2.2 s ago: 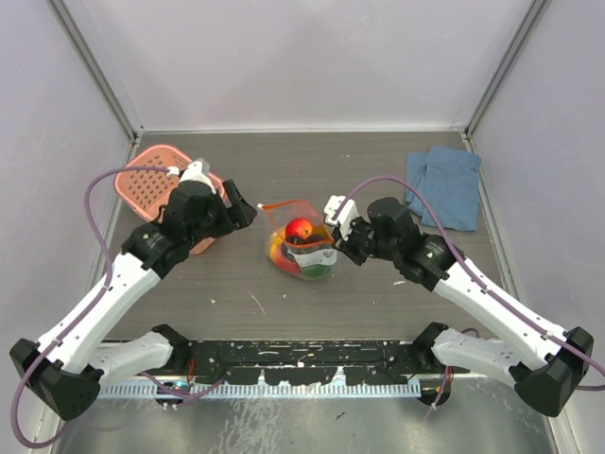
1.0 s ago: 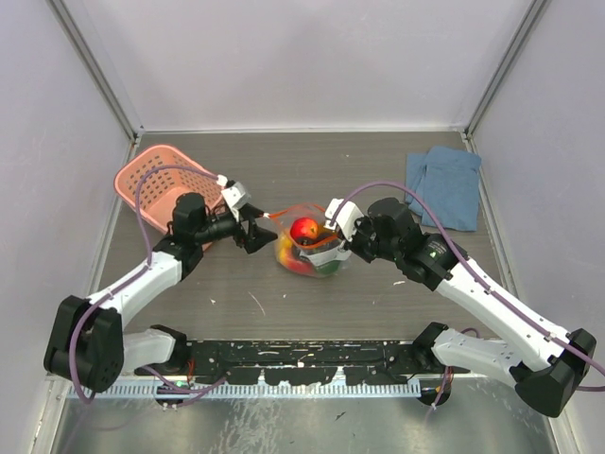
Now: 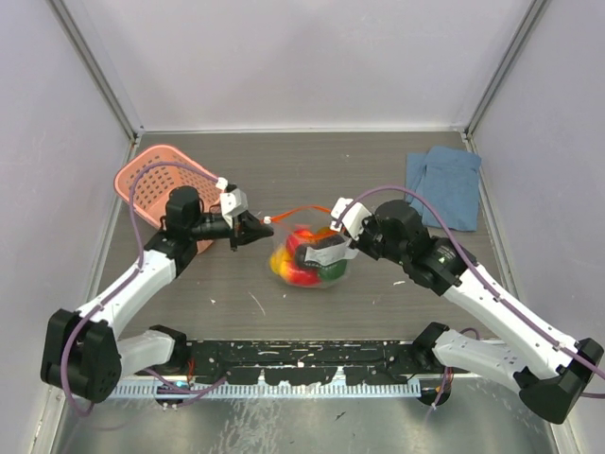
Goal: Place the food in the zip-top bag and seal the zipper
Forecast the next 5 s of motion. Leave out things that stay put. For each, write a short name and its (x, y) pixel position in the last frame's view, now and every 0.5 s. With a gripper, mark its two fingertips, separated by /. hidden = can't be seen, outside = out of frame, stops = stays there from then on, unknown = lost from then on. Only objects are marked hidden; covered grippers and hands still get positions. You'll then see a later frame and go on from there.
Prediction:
robot's left gripper: (272, 231)/(273, 232) (271, 239)/(271, 239) (272, 232)/(276, 247) (278, 243)/(278, 244) (273, 237)/(273, 237) stops
robot's right gripper: (357, 233)/(357, 232) (360, 238)/(361, 238) (356, 240)/(357, 240) (355, 241)/(356, 240) (360, 239)/(360, 238) (353, 248)/(358, 239) (315, 239)/(321, 218) (275, 237)/(277, 219) (260, 233)/(261, 222) (258, 232)/(258, 227) (266, 231)/(266, 227)

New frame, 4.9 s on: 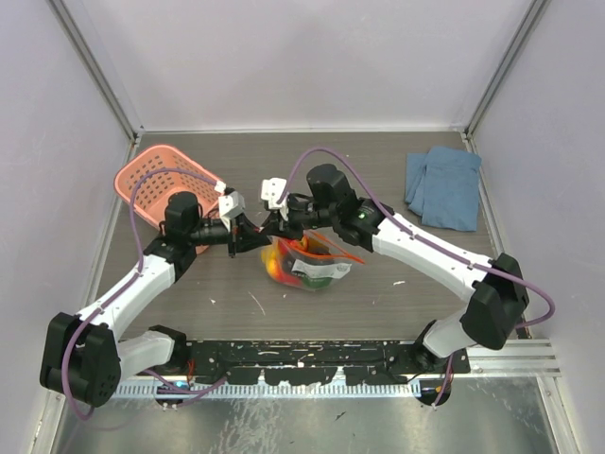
clear zip-top bag of fruit with orange zipper: (306, 259) (306, 259) (306, 256) (305, 254) (307, 240) (308, 225) (309, 211) (310, 211) (306, 226) (304, 237) (302, 248)
robot's left gripper: (271, 239)/(271, 240) (271, 236)/(271, 236) (269, 231)/(269, 232) (267, 228)/(267, 228) (262, 222)/(263, 223) (262, 215)/(263, 216) (272, 181)/(272, 181) (277, 198)/(278, 198) (265, 225)/(268, 226) (228, 241)/(246, 243) (159, 240)/(192, 241)
robot's right gripper: (263, 231)/(263, 227) (289, 234)/(290, 230) (312, 238)/(314, 235) (334, 241)/(336, 237) (353, 235)/(356, 232) (363, 229)/(367, 227) (363, 199)/(366, 197) (348, 213)/(351, 211) (342, 246)/(344, 244) (348, 259)/(360, 250) (393, 233)/(430, 225)

